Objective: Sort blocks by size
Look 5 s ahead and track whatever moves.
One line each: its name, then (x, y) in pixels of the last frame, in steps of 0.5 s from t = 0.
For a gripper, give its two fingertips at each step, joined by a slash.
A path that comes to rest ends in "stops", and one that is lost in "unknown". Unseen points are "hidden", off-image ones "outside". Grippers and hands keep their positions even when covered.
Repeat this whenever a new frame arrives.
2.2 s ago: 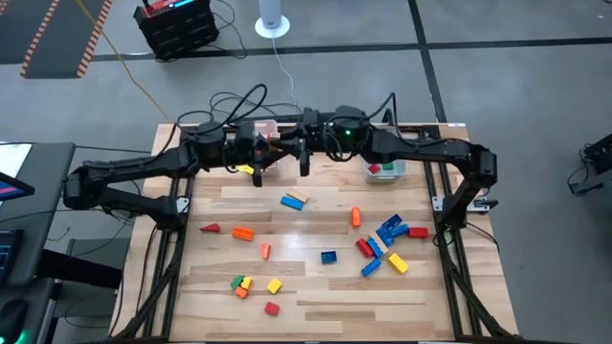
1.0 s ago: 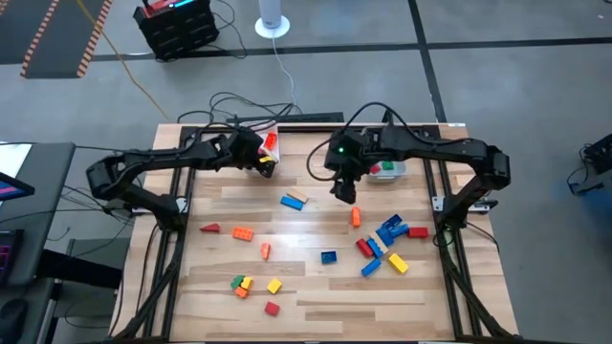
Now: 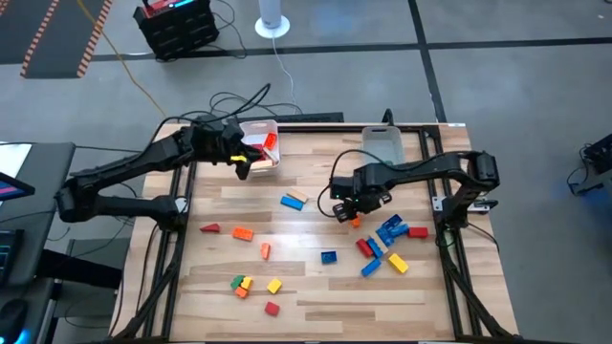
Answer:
orange studded brick: (356, 217) (354, 219) (341, 205) (303, 161) (300, 152) (298, 154) (296, 155) (281, 152) (264, 152) stops
robot's left gripper: (259, 151)/(262, 155) (256, 159)/(258, 164) (258, 162)/(260, 167) (286, 173)/(288, 177) (297, 161)/(300, 168) (301, 155)/(303, 167) (301, 157)/(302, 161) (278, 159)/(281, 162) (257, 158)/(262, 161) (264, 163)/(269, 171) (288, 202)/(287, 214)
robot's right gripper: (352, 217)/(365, 212) (349, 220)/(360, 215) (336, 208)/(341, 205) (297, 152)/(299, 148) (295, 148)/(296, 143) (292, 152)/(293, 147) (292, 156)/(293, 149) (315, 162)/(318, 152) (338, 200)/(341, 188) (336, 202)/(342, 192) (332, 200)/(337, 189)

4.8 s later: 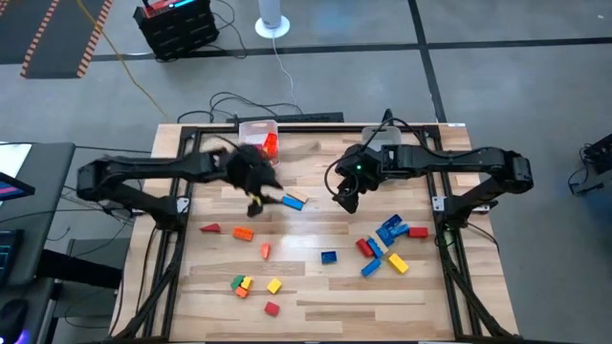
long smooth blue block: (292, 203) (292, 203) (292, 203) (292, 203) (293, 203) (291, 191) (267, 156) (258, 160) hidden (261, 158) (261, 158)
robot's left gripper: (283, 189)/(282, 202) (292, 202)/(293, 214) (291, 195)/(291, 207) (288, 199)/(288, 210) (288, 204)/(288, 209) (292, 189)/(292, 195) (257, 155)/(260, 159) (280, 154)/(283, 165) (301, 186)/(302, 197) (302, 191)/(301, 202) (298, 196)/(297, 204)
robot's right gripper: (332, 200)/(338, 189) (337, 203)/(341, 190) (337, 203)/(340, 190) (332, 201)/(335, 189) (329, 198)/(333, 186) (331, 193)/(335, 181) (323, 189)/(327, 177) (321, 192)/(325, 180) (341, 199)/(346, 187) (351, 200)/(355, 187) (348, 197)/(352, 185)

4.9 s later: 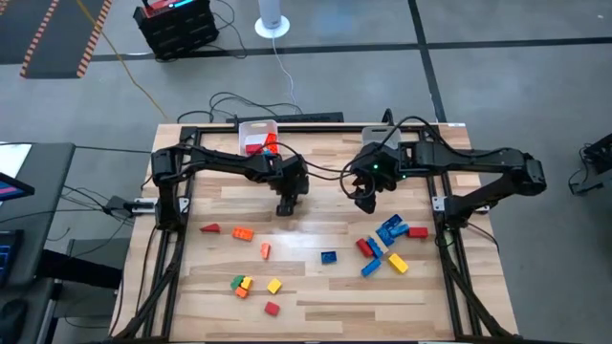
plain wooden plank: (296, 196) hidden hidden (254, 153) hidden hidden (256, 156) (256, 156) (256, 156) hidden hidden
long blue studded brick: (374, 247) (374, 247) (374, 247) (374, 247) (374, 247) hidden hidden hidden (342, 209) (316, 192) (305, 185)
red cylinder: (364, 247) (364, 247) (364, 247) (364, 247) (364, 247) hidden hidden (339, 254) stops
robot's left gripper: (299, 194)/(298, 203) (296, 195)/(296, 198) (269, 146)/(271, 149) (266, 144)/(274, 154) (279, 150)/(287, 161) (277, 142)/(285, 154) (250, 147)/(257, 160) (241, 154)/(247, 167) (250, 170)/(254, 184) (287, 178)/(288, 190) (292, 174)/(292, 188)
robot's right gripper: (348, 197)/(353, 185) (348, 196)/(352, 184) (347, 191)/(351, 178) (357, 202)/(363, 190) (375, 242)/(383, 232) (375, 252)/(384, 241) (372, 257)/(382, 247) (370, 254)/(377, 249) (355, 226)/(359, 221) (309, 198)/(311, 193) (300, 194)/(303, 189)

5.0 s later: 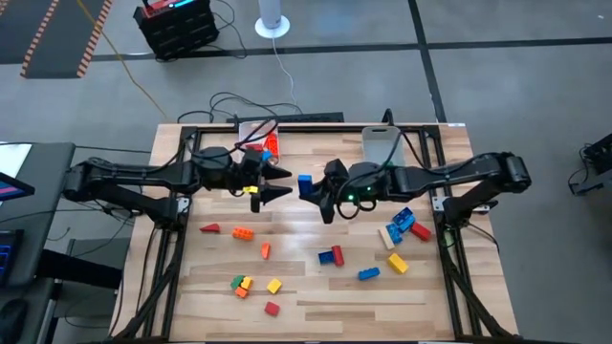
long blue studded brick: (305, 185) (304, 178) (286, 168) (268, 158) (253, 150) stops
robot's left gripper: (292, 174)/(292, 188) (310, 170)/(309, 184) (313, 173)/(313, 177) (276, 156)/(279, 160) (255, 145)/(261, 150) (253, 146)/(262, 155) (250, 148)/(257, 156) (239, 155)/(246, 163) stops
robot's right gripper: (300, 194)/(303, 189) (299, 189)/(301, 184) (299, 190)/(302, 184) (319, 208)/(325, 200) (315, 226)/(322, 216) (326, 253)/(329, 239) (327, 265)/(328, 249) (325, 264)/(324, 248) (327, 263)/(325, 248) (326, 256)/(326, 247) (355, 183)/(359, 175)

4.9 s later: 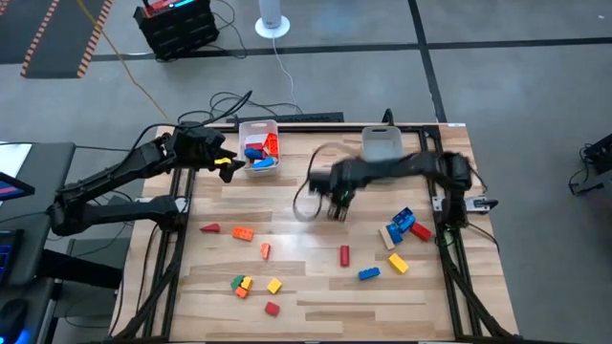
red cylinder: (344, 255) (355, 256) (361, 256) (366, 256) stops
long blue studded brick: (405, 224) (405, 224) hidden hidden hidden hidden (407, 217) (385, 180) (336, 153) (315, 151) (302, 155)
robot's left gripper: (236, 154)/(244, 162) (236, 154)/(244, 161) (236, 155)/(245, 161) (237, 153)/(246, 160) (237, 157)/(245, 163) (237, 157)/(245, 164) (235, 158)/(243, 165) (236, 158)/(244, 164) (264, 166)/(267, 175) (292, 173)/(292, 186) (293, 157)/(294, 168)
robot's right gripper: (342, 202)/(344, 194) (386, 158)/(395, 153) (386, 179)/(395, 168) (403, 227)/(403, 212) (412, 232)/(406, 218) (407, 233)/(403, 224) (400, 224)/(399, 217) (377, 180)/(380, 175) (336, 148)/(338, 144) (302, 157)/(302, 153) (291, 158)/(291, 154)

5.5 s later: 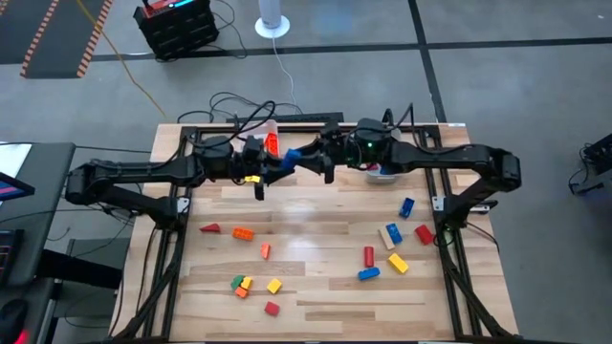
red cylinder: (368, 256) (368, 256) hidden hidden hidden hidden hidden (366, 243) stops
long blue studded brick: (290, 160) (271, 153) (263, 151) (262, 151) (264, 150) (264, 150) (264, 150) (264, 150) hidden hidden hidden
long blue studded brick: (368, 273) (368, 273) (368, 273) (368, 273) hidden hidden hidden (312, 184) (303, 173) (295, 161) (295, 161)
robot's left gripper: (293, 161)/(294, 166) (262, 153)/(265, 156) (257, 163)/(261, 167) (248, 159)/(258, 167) (246, 146)/(256, 154) (235, 148)/(245, 157) (237, 154)/(247, 163) (265, 152)/(270, 166) (295, 164)/(297, 179) (307, 161)/(309, 172) (306, 158)/(307, 162)
robot's right gripper: (292, 160)/(292, 153) (317, 179)/(322, 170) (342, 228)/(347, 216) (365, 289)/(362, 272) (369, 287)/(367, 271) (366, 283)/(361, 267) (366, 277)/(364, 271) (317, 211)/(318, 205) (292, 158)/(293, 152) (289, 162)/(291, 155) (292, 161)/(295, 150)

